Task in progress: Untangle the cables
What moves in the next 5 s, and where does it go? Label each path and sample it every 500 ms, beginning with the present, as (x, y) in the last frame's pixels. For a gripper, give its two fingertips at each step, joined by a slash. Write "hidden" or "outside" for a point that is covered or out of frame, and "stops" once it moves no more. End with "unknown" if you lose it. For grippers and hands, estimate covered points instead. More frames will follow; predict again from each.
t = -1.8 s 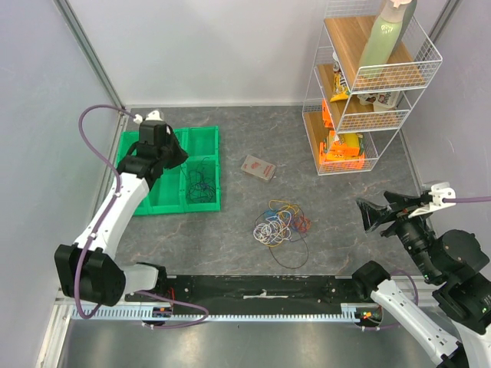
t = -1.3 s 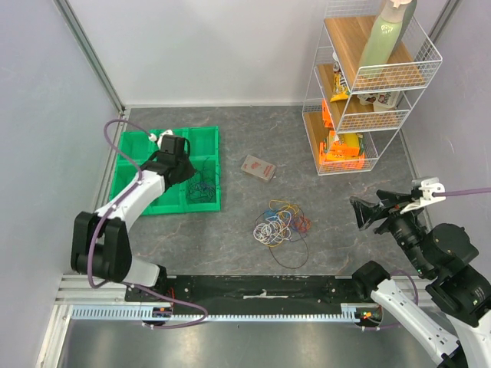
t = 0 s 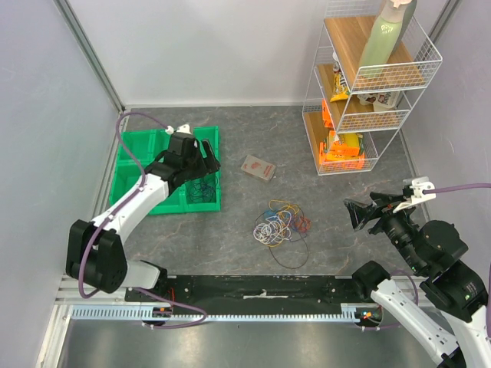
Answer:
dark brown cable: (286, 241) (286, 241) (286, 241) (286, 241) (286, 241) (286, 241) (305, 214) (340, 171) (326, 194) (307, 217) (294, 224)
robot's left gripper: (200, 172)/(219, 165) (212, 175)/(217, 174) (209, 177)/(209, 177) (202, 171)/(213, 166) (258, 187)/(272, 191) (283, 227)/(289, 228) (282, 229)/(286, 229) (281, 229)/(288, 229) (276, 204)/(286, 210) (299, 181)/(306, 202) (313, 205)/(310, 230)
robot's right gripper: (346, 198)/(369, 192) (345, 198)/(368, 192) (346, 199)/(369, 193) (324, 199)/(344, 194) (299, 225)/(313, 222) (298, 245)/(305, 244) (307, 198)/(307, 198) (366, 158)/(366, 158) (330, 191)/(330, 191) (308, 213)/(308, 213) (306, 214)/(306, 214)

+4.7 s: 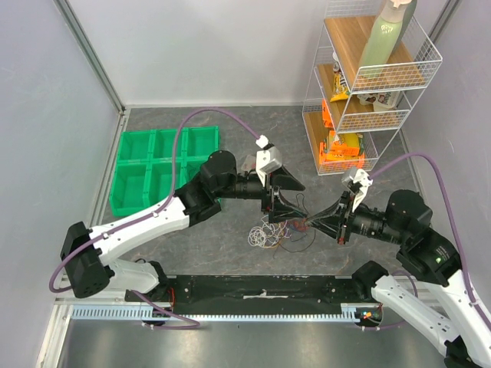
dark brown cable: (298, 228) (290, 220) (285, 215) (187, 181) (165, 183) (168, 180) (165, 170) (162, 184) (162, 191) stops
robot's left gripper: (306, 190)/(308, 214) (316, 216)/(313, 235) (304, 212)/(304, 212) (179, 151)/(179, 151) (150, 157)/(150, 157) (165, 155)/(165, 155) (158, 145)/(158, 145) (159, 165)/(159, 165) (171, 180)/(171, 180) (161, 177)/(169, 160) (244, 179)/(255, 178)
robot's right gripper: (306, 220)/(306, 220) (305, 206)/(305, 206) (303, 205)/(313, 193) (310, 199)/(327, 189) (312, 202)/(330, 192) (309, 206)/(327, 196) (307, 208)/(325, 199) (304, 208)/(321, 199) (304, 210)/(321, 200) (300, 211)/(317, 203) (298, 227)/(307, 225)

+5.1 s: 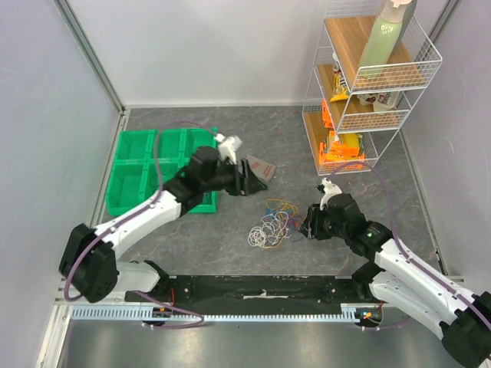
purple cable: (293, 226) (293, 226) (293, 224) (292, 217) (295, 216) (291, 220) (290, 217) (287, 218) (286, 210) (288, 205) (298, 196)
yellow cable: (282, 218) (282, 218) (282, 219) (289, 222) (293, 226) (291, 228) (289, 229) (288, 230) (289, 229) (289, 229) (292, 231)
orange cable: (300, 223) (300, 223) (298, 219) (304, 209) (309, 210) (301, 226) (296, 225) (292, 224) (293, 219) stops
blue cable: (276, 216) (276, 216) (276, 216) (283, 213) (290, 213) (284, 211) (284, 210) (282, 209) (282, 212) (285, 212) hidden
robot's left gripper: (256, 186)/(266, 187) (285, 227)/(287, 227) (280, 227)/(282, 227) (280, 218)/(282, 218) (282, 220)/(288, 220) (281, 211)/(281, 211) (284, 203)/(284, 203) (284, 200)/(284, 200) (265, 191)/(271, 194) (286, 207)/(292, 212) (297, 220)/(302, 221)
robot's right gripper: (299, 229)/(308, 228) (302, 237)/(310, 237) (302, 229)/(302, 229) (304, 216)/(304, 216) (312, 212)/(312, 212) (302, 221)/(316, 219) (283, 217)/(295, 208) (273, 218)/(273, 218) (278, 197)/(278, 197) (278, 190)/(278, 190) (283, 172)/(283, 172)

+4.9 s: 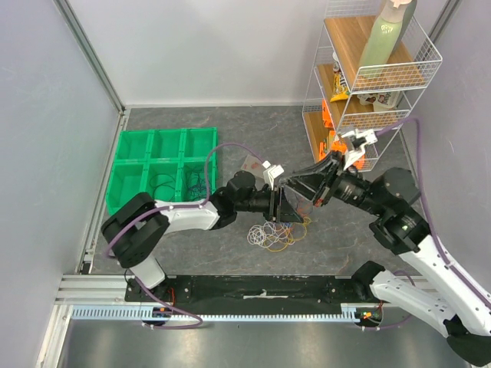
purple cable: (292, 199) (353, 162) (360, 215) (329, 191) (326, 191) (324, 194) (316, 204) (276, 185) (222, 150) (196, 127) (174, 106)
orange cable: (295, 215) (289, 225) stops
robot's left gripper: (297, 218)/(303, 220) (287, 225)/(289, 225) (278, 228)/(283, 228) (285, 199)/(290, 217) (317, 198)/(323, 217) (329, 200)/(332, 218) (330, 207)/(330, 207) (261, 158)/(261, 158) (215, 134)/(215, 134) (200, 88)/(200, 88) (181, 36)/(181, 36)
robot's right gripper: (280, 177)/(280, 177) (344, 130)/(344, 130) (358, 129)/(358, 129) (323, 161)/(323, 161) (316, 165)/(316, 165) (319, 166)/(319, 166) (320, 168)/(320, 167) (309, 180)/(328, 169) (305, 187)/(326, 177) (301, 191)/(322, 181) (296, 192)/(317, 183)

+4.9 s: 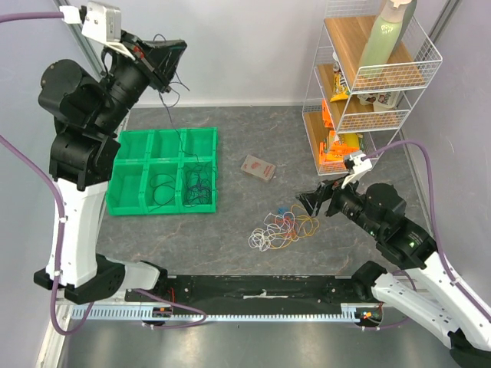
purple cable: (174, 107) (172, 102) (166, 107) (182, 140) (194, 163) (194, 173) (195, 182) stops
robot's left gripper: (184, 40)/(184, 40) (174, 27)/(174, 27) (152, 13)/(152, 13) (192, 99)/(192, 99) (206, 154)/(206, 154) (205, 167)/(205, 167) (187, 181)/(200, 173) (162, 209)/(168, 200) (162, 211)/(166, 204) (162, 208)/(165, 205) (160, 196)/(160, 196)
robot's right gripper: (297, 193)/(318, 184) (296, 192)/(316, 183) (294, 196)/(314, 187) (295, 197)/(315, 188) (295, 199)/(314, 190) (294, 200)/(314, 193) stops

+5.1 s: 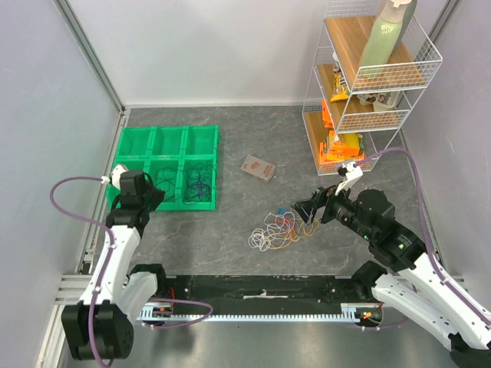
robot's left gripper: (161, 192)/(161, 192) (184, 177)/(184, 177) (193, 184)/(193, 184) (185, 180)/(198, 167) (206, 180)/(221, 174) (185, 189)/(199, 181) (172, 198)/(176, 195) (171, 206)/(178, 201) (177, 201)/(177, 201) (193, 184)/(193, 184) (194, 182)/(197, 181)
robot's right gripper: (292, 203)/(311, 195) (291, 203)/(309, 195) (291, 203)/(310, 195) (289, 206)/(308, 200) (286, 221)/(303, 216) (286, 222)/(303, 218) (286, 222)/(303, 217) (286, 222)/(303, 217) (284, 223)/(300, 218) (278, 222)/(294, 215) (278, 220)/(294, 213)

